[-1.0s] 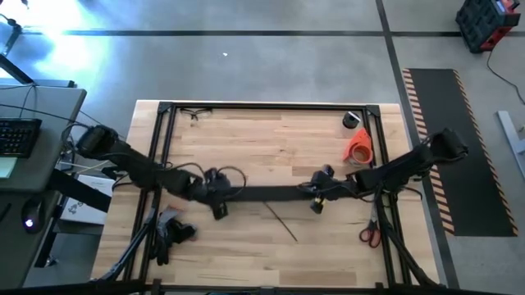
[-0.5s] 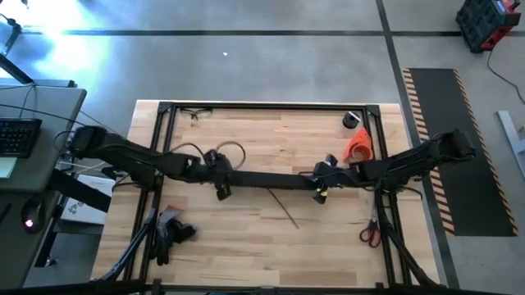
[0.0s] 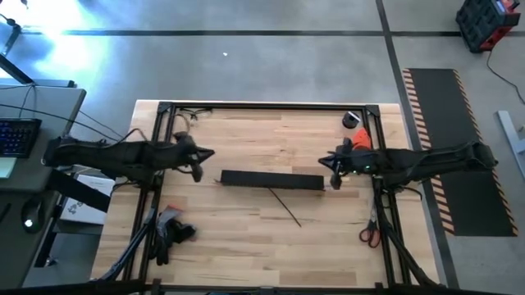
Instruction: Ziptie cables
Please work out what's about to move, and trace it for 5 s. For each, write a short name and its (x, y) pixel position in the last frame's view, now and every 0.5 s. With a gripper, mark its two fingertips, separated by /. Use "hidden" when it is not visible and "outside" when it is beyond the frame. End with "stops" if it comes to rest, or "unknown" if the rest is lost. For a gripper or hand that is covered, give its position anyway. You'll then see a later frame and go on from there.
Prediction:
robot's left gripper: (215, 152)/(215, 152) (206, 157)/(206, 157) (205, 159)/(205, 159) (206, 158)/(206, 158) (206, 158)/(206, 158) (205, 158)/(205, 158) (205, 158)/(205, 158) (204, 153)/(204, 153) (207, 171)/(207, 171) (207, 167)/(207, 167) (207, 158)/(207, 158)
robot's right gripper: (318, 162)/(318, 162) (325, 172)/(325, 172) (331, 170)/(331, 170) stops

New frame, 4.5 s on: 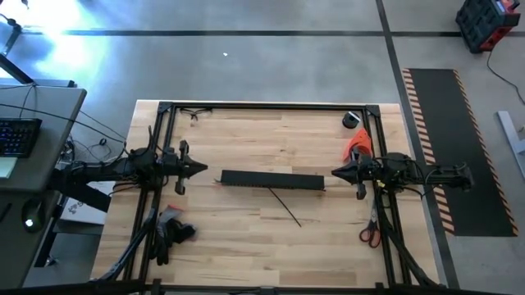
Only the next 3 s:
robot's left gripper: (207, 167)/(207, 167) (207, 158)/(207, 158) stops

